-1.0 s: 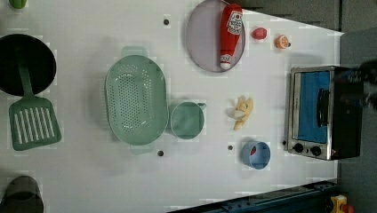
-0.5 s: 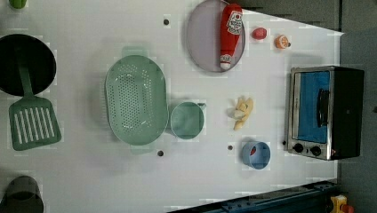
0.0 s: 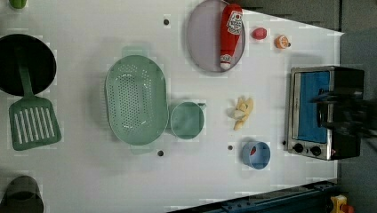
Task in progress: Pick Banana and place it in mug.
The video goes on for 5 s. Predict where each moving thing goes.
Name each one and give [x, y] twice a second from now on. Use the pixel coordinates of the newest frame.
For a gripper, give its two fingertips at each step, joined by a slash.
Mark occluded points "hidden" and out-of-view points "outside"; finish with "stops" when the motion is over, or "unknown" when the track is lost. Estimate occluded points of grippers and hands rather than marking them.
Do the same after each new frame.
peeled toy banana: [242, 112] [242, 112] [242, 112] [242, 113] [248, 111] [288, 110] [312, 105] [272, 118] [227, 129] [209, 129] [197, 137]
black robot gripper: [310, 100]/[321, 125] [249, 121]/[267, 135] [238, 111]/[254, 120] [234, 112]/[246, 118] [242, 110]/[248, 114] [281, 109]/[288, 112] [305, 104]/[311, 108] [264, 121]/[270, 124] [219, 132]/[226, 134] [201, 127]/[208, 130] [192, 130]/[202, 135]

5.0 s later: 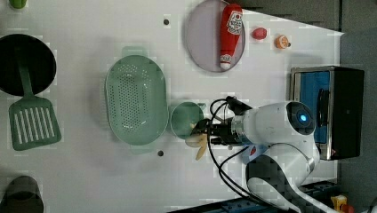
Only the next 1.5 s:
peeled toy banana: [199, 139] [184, 121] stops
black robot gripper: [192, 131]/[201, 137] [211, 115]/[229, 124] [278, 101]/[298, 125] [330, 92]/[348, 122]

